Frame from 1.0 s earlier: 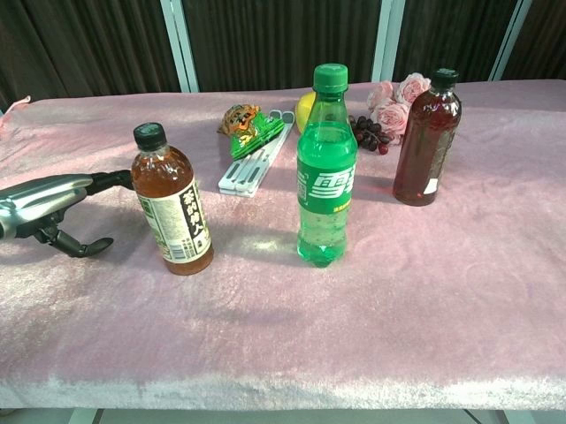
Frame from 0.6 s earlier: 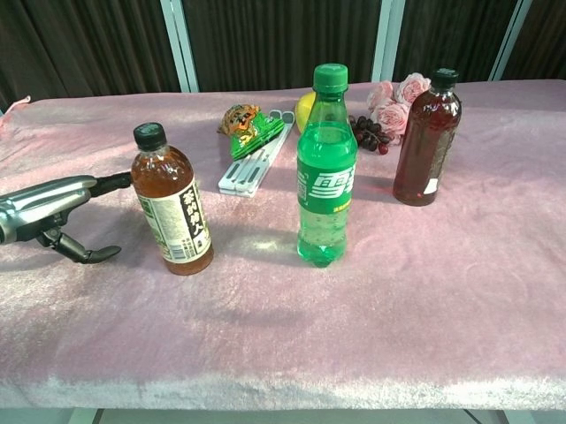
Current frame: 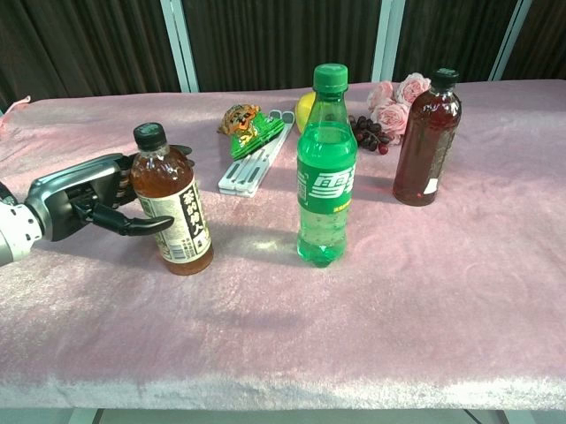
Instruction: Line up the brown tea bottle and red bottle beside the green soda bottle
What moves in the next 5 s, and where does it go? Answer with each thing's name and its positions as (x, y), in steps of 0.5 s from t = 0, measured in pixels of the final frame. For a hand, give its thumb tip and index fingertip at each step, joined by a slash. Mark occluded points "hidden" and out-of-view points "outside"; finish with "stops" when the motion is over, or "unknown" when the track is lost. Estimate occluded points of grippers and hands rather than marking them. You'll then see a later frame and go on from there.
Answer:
brown tea bottle: (172, 202) (176, 202) (183, 189) (236, 180) (254, 187) (260, 202) (262, 204) (259, 201) (258, 199) stops
left robot hand: (173, 220)/(191, 150) (191, 209)/(207, 174) (199, 192)/(210, 163) (258, 185)/(256, 154) (277, 188)/(270, 158) (283, 207)/(274, 169) (286, 210)/(277, 169) (283, 209)/(278, 164) (280, 210)/(282, 153) (272, 202)/(262, 133) (245, 208)/(246, 121)

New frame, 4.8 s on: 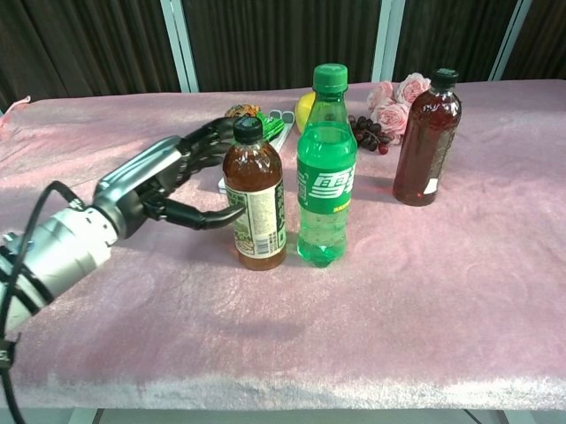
dark red bottle: (427, 141) (427, 141) (427, 141) (417, 139) (416, 141) (418, 142) (421, 133) (409, 167) (394, 194) (401, 192) (403, 194)
right robot hand: outside outside (510, 105)/(516, 42) (438, 143)/(437, 100) (429, 155)/(424, 108) (410, 160)/(411, 114) (405, 134)/(413, 104) (394, 174)/(400, 132) (379, 202)/(386, 155) (394, 200)/(373, 131) (541, 222)/(489, 122)

